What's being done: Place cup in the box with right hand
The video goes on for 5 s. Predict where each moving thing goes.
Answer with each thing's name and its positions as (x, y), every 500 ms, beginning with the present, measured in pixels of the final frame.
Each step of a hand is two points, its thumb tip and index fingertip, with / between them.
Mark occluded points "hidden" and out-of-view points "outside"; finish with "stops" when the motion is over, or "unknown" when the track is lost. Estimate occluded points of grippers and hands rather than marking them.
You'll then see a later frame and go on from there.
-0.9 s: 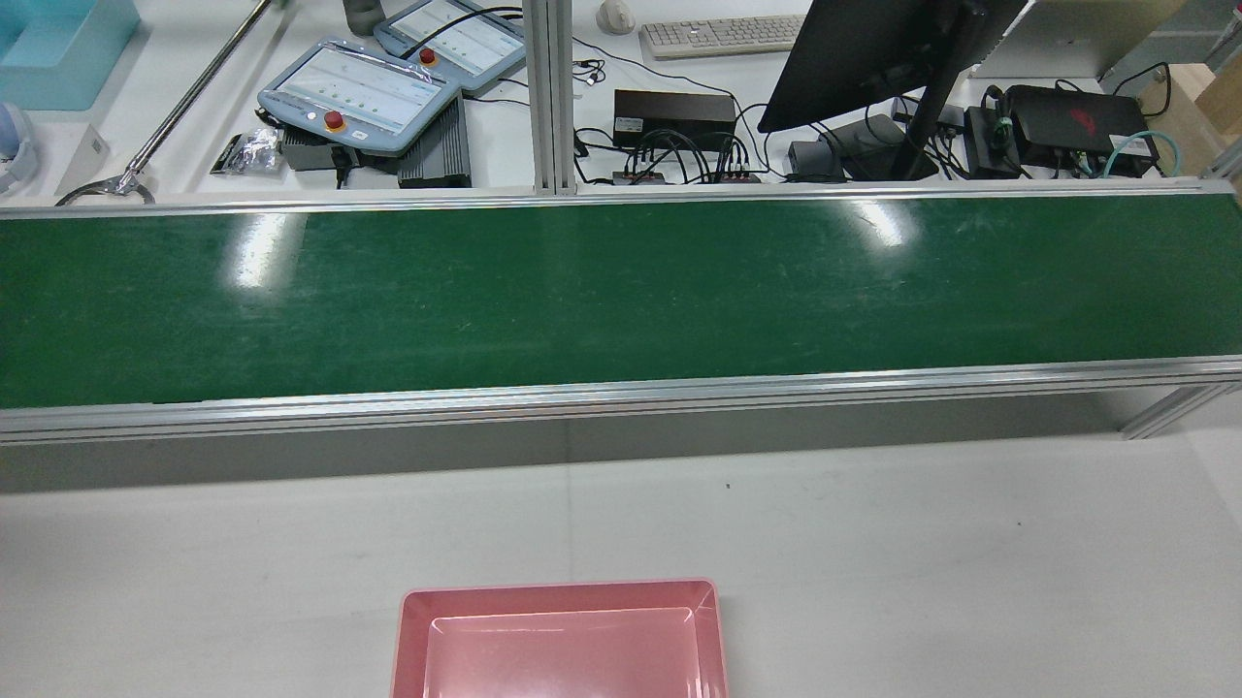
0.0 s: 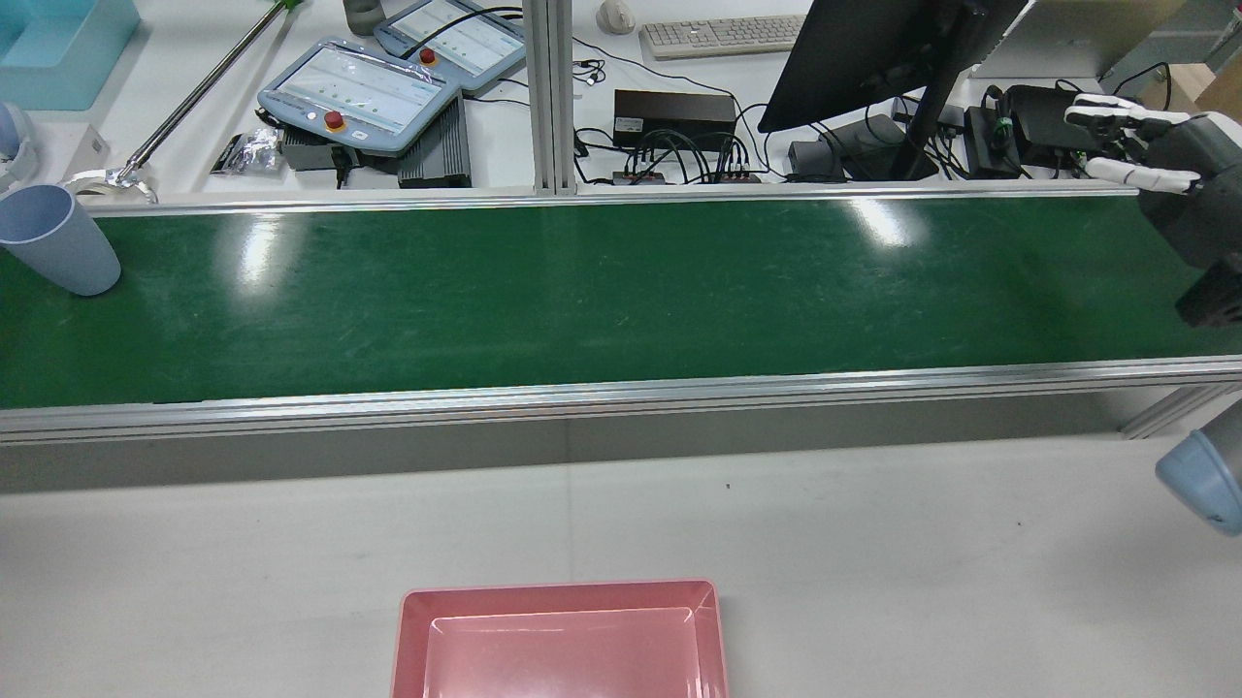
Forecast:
blue plastic cup: (58, 239) (157, 235) (257, 232) (359, 228) (459, 226) (556, 223) (649, 222) (741, 220) (827, 218) (859, 219) (857, 223)
five-fingered robot hand: (1089, 167)/(1067, 114) (991, 189)/(971, 135) (914, 209)/(896, 150) (891, 221)/(880, 154) (880, 229)/(871, 156) (878, 232)/(868, 157) (858, 245)/(848, 172) (845, 249)/(837, 180) (842, 247)/(835, 178) (839, 248)/(829, 176) (833, 247)/(820, 176)

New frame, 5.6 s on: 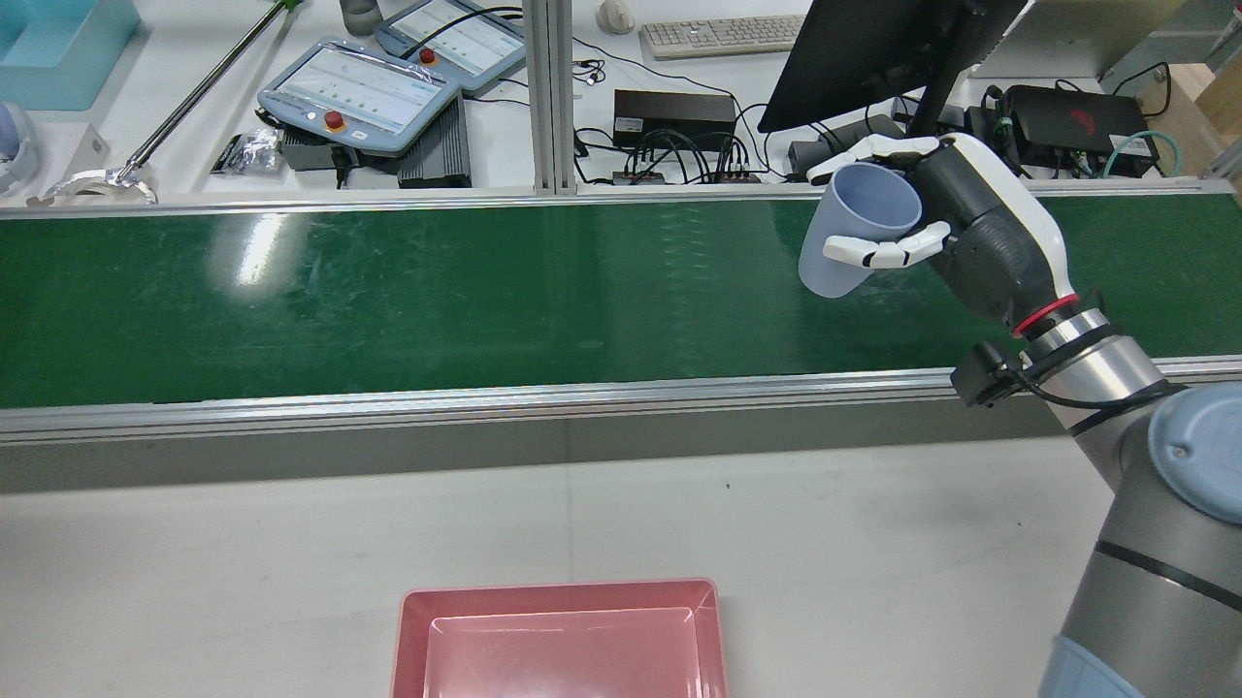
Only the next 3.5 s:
blue plastic cup: (856, 227) (738, 406) (671, 555) (626, 633) (614, 633) stops
five-fingered robot hand: (827, 246)/(809, 176) (698, 451)/(676, 356) (630, 617)/(602, 515) (642, 687)/(562, 555) (633, 696)/(567, 513) (801, 546)/(737, 386) (1015, 356)/(945, 241) (1211, 182)/(1135, 109)

